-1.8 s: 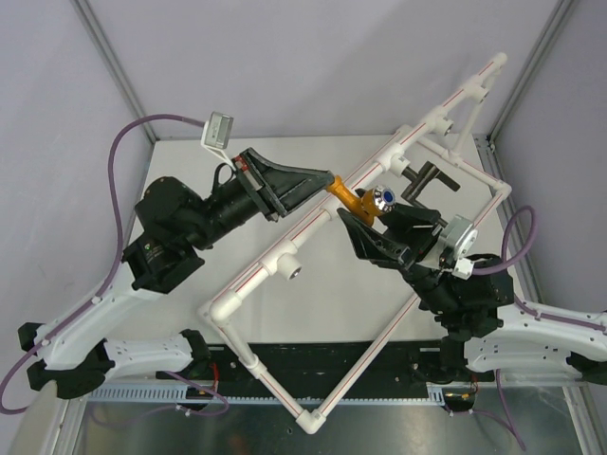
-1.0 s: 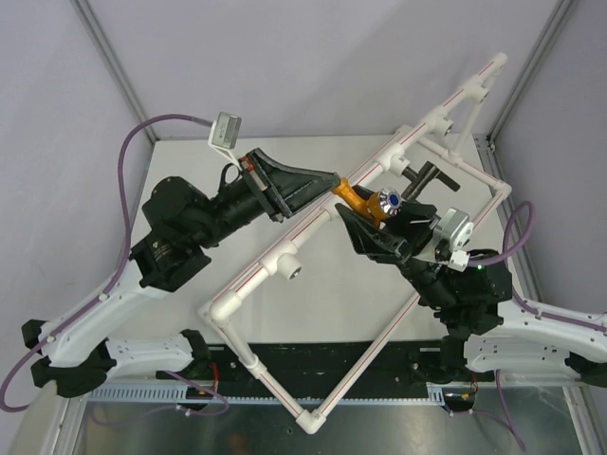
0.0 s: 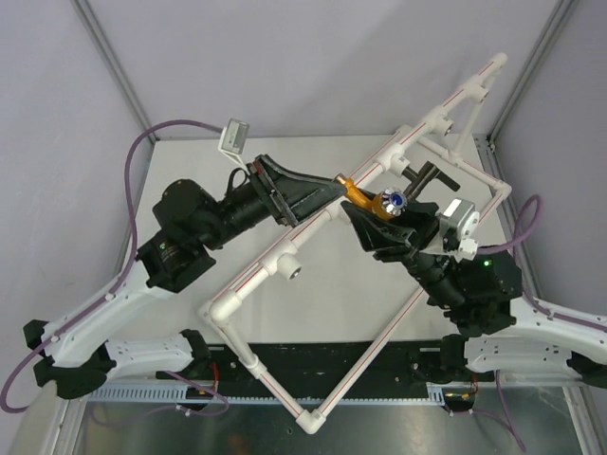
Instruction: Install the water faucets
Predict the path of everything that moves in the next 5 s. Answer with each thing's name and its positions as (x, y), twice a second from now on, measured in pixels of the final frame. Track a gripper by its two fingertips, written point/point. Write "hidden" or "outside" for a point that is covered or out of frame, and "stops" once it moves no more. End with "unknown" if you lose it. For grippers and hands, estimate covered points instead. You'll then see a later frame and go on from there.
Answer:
orange faucet: (374, 201) (366, 258) (365, 295) (367, 307) (362, 312) (360, 314) (354, 313) (338, 310) (322, 306) (321, 301) (334, 295)
white pipe frame: (358, 233) (358, 233) (358, 233) (358, 233) (359, 234) (364, 236) (365, 235) (367, 232) (368, 230) (369, 230) (373, 230)
robot's left gripper: (335, 180)/(343, 185) (292, 169)/(314, 181) (333, 186)/(361, 202) (358, 175)/(385, 189) (378, 170)/(402, 184) (391, 169)/(399, 173) (390, 168)/(400, 174) (385, 159)/(397, 167) (384, 159)/(395, 166) (381, 157)/(397, 167) (385, 155)/(404, 170)
robot's right gripper: (343, 201)/(353, 190) (367, 250)/(376, 239) (358, 299)/(367, 288) (360, 308)/(368, 297) (353, 315)/(362, 304) (353, 315)/(361, 304) (349, 314)/(357, 303) (337, 316)/(346, 305) (310, 306)/(319, 296) (312, 303)/(322, 293) (325, 298)/(335, 289)

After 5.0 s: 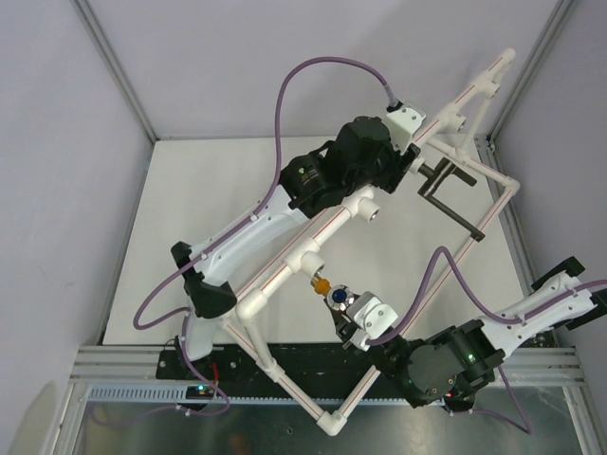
orange faucet: (335, 295) (336, 295) (338, 295) (343, 292) (344, 291) (346, 290) (342, 293) (318, 296) (312, 288) stops
white pipe frame: (374, 230) (373, 230) (371, 231) (360, 232) stops
robot's left gripper: (385, 155)/(404, 170) (381, 155)/(402, 174) (377, 156)/(399, 175) (375, 164)/(385, 174) (355, 157)/(379, 181) (373, 170)/(388, 188) (375, 173)/(386, 183) (374, 172)/(385, 181) stops
robot's right gripper: (325, 298)/(335, 289) (327, 299)/(337, 290) (329, 300)/(339, 291) (333, 298)/(343, 289) (334, 297)/(344, 288) (335, 296)/(345, 287) (332, 297)/(342, 288) (310, 295)/(320, 285) (307, 286)/(316, 276) (305, 284)/(314, 274) (305, 281)/(314, 271)

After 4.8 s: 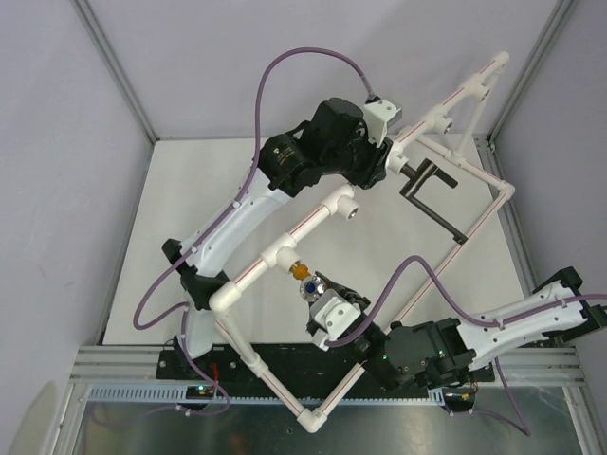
robot's right gripper: (304, 282)/(314, 272) (304, 280)/(312, 270) (307, 279)/(310, 271) (311, 278)/(310, 270) (309, 277)/(309, 268) (307, 277)/(309, 268) (305, 278)/(308, 268) (301, 281)/(306, 270) (298, 283)/(304, 272) (294, 285)/(301, 274) (289, 288)/(297, 279)

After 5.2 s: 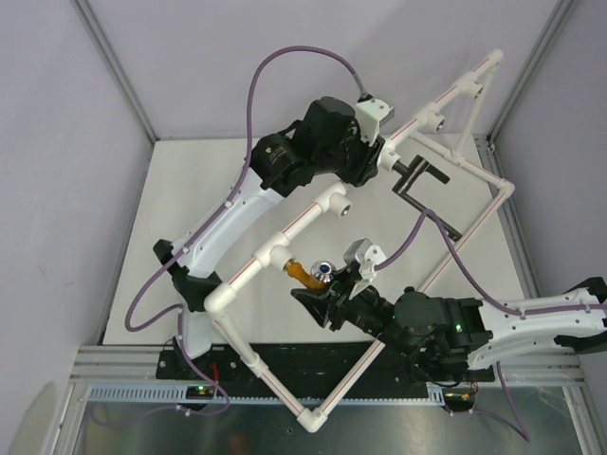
orange faucet: (313, 279) (314, 278) (316, 282) (315, 284) (316, 285) (317, 288) (319, 292) stops
robot's right gripper: (287, 289)/(295, 280) (280, 289)/(286, 284) (279, 288)/(282, 289) (285, 280)/(279, 288) (288, 279)/(281, 288) (295, 285)/(288, 295) (304, 282)/(292, 299) (323, 281)/(306, 301) (355, 296)/(336, 312) (382, 297)/(390, 288) (357, 311)/(383, 275)

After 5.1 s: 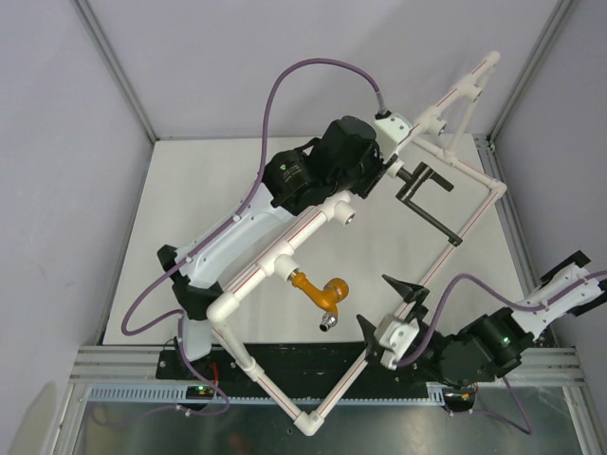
robot's right gripper: (356, 315)/(379, 278) (340, 309)/(363, 274) (318, 319)/(337, 281) (307, 302)/(325, 266) (304, 294)/(310, 280) (298, 299)/(307, 282) (294, 295)/(300, 292) (336, 274)/(316, 287) (391, 275)/(387, 269) (353, 295)/(377, 260) (344, 297)/(358, 268)

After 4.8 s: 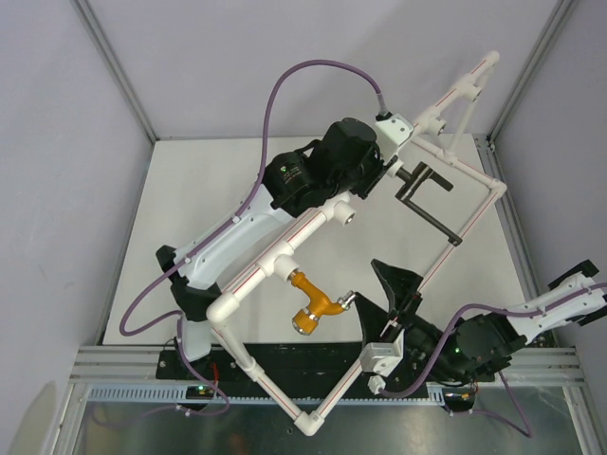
orange faucet: (315, 303) (315, 303) (314, 303) (316, 297) (318, 292) stops
robot's right gripper: (352, 296)/(367, 265) (334, 299)/(346, 270) (314, 310)/(313, 288) (308, 297)/(309, 290) (306, 299)/(313, 289) (319, 285)/(315, 291) (378, 259)/(366, 268) (351, 277)/(385, 246) (341, 289)/(357, 261) (324, 289)/(332, 263) (313, 289)/(314, 277)

